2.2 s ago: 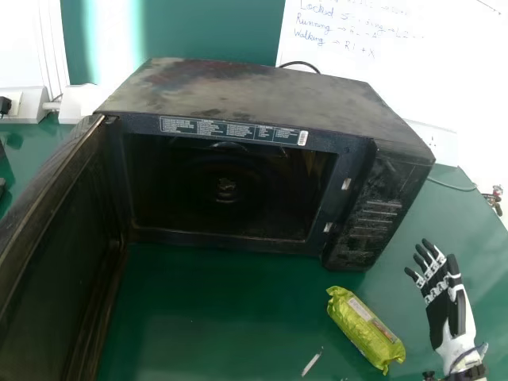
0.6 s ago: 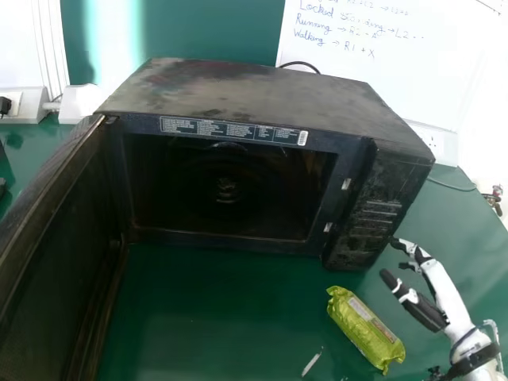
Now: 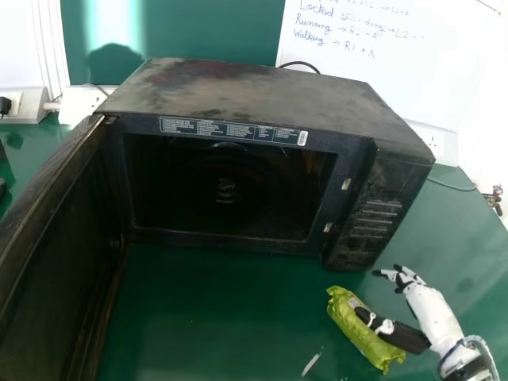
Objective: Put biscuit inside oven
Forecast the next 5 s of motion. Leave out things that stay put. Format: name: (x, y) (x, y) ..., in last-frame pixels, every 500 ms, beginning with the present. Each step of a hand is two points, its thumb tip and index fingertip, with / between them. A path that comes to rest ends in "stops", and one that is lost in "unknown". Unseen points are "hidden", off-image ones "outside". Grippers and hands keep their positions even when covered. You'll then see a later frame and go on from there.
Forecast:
right robot hand: (357, 310)/(374, 273) (355, 320)/(376, 280) (353, 331)/(378, 288) (350, 338)/(378, 294) (346, 340)/(373, 299) (347, 340)/(372, 301) (351, 342)/(377, 305) stops

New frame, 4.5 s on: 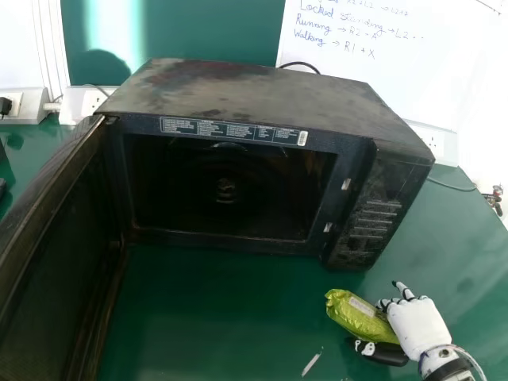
green biscuit packet: (369, 321) (369, 321) (368, 322) (368, 320) (368, 315) (367, 310) (366, 305) (347, 292) (327, 280) (311, 274) (300, 269)
right robot hand: (348, 341)/(375, 306) (347, 343)/(377, 306) (346, 345)/(376, 306) (352, 332)/(378, 308) (353, 322)/(379, 304) (352, 314)/(379, 299) (352, 306)/(379, 294) (333, 293)/(359, 282) (313, 279)/(341, 270) (299, 270)/(327, 265) (288, 263)/(315, 262)

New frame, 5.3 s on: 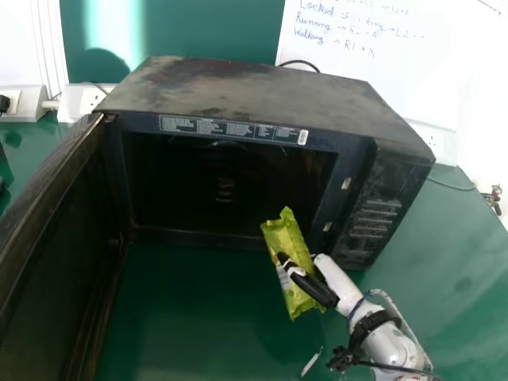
green biscuit packet: (292, 263) (285, 251) (277, 237) (271, 221) (253, 217) (238, 213) (229, 210) (228, 206) (228, 198) (233, 194) (235, 192)
black microwave door: (56, 274) (55, 273) (53, 272) (46, 272) (40, 273) (31, 275) (26, 275) (27, 273) (28, 272) stops
right robot hand: (279, 254)/(306, 257) (277, 237)/(295, 249) (274, 219)/(284, 237) (265, 205)/(277, 222) (241, 204)/(259, 215) (225, 203)/(243, 211) (214, 200)/(234, 207) (213, 195)/(233, 201) (212, 188)/(233, 192) (217, 183)/(238, 189) (219, 180)/(241, 186)

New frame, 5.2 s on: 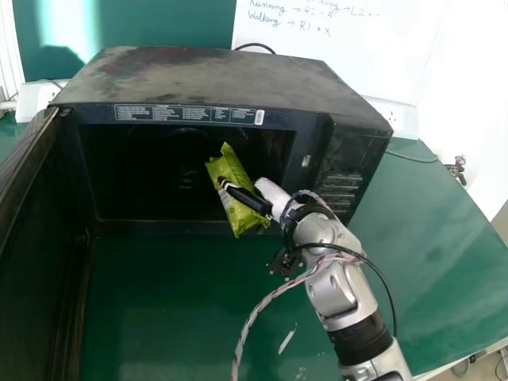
green biscuit packet: (237, 190) (233, 190) (226, 189) (221, 187) (223, 183) (239, 174) (244, 176) (237, 177) (229, 175) (227, 171) (224, 167)
right robot hand: (220, 179)/(242, 185) (217, 180)/(238, 185) (210, 179)/(231, 184) (204, 178)/(226, 182) (205, 173)/(228, 177) (221, 160)/(245, 164) (226, 157)/(252, 161) (219, 158)/(245, 163) (211, 159)/(236, 163) (209, 157)/(234, 160) (207, 154)/(231, 156)

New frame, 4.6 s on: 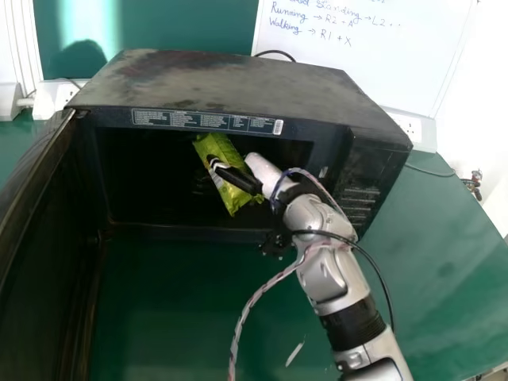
green biscuit packet: (226, 171) (224, 166) (224, 164) (225, 162) (225, 156) (214, 167) (197, 177) (184, 183) stops
right robot hand: (209, 157)/(233, 160) (207, 153)/(230, 156) (208, 152)/(230, 154) (208, 150)/(230, 152) (208, 143)/(230, 145) (200, 148)/(225, 147) (193, 151)/(218, 145) (195, 149)/(216, 140) (204, 154)/(223, 146) (214, 169)/(231, 159) (225, 177)/(240, 167)

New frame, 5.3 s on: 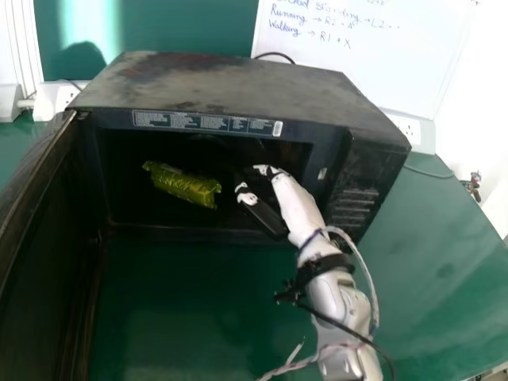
black microwave door: (40, 270) (40, 270) (40, 270) (40, 270) (42, 272) (42, 273) (46, 274) (52, 275) (59, 276) (101, 274) (146, 268)
right robot hand: (237, 178)/(245, 169) (258, 193)/(258, 180) (286, 192)/(286, 179) (338, 195)/(331, 181) (405, 194)/(381, 180) (455, 194)/(420, 190) (480, 199)/(444, 198) (483, 202)/(450, 200) (484, 196)/(452, 197) stops
left robot hand: outside outside outside outside outside outside outside (2, 195)/(12, 193) outside (55, 263)/(72, 247) (79, 264)/(96, 251)

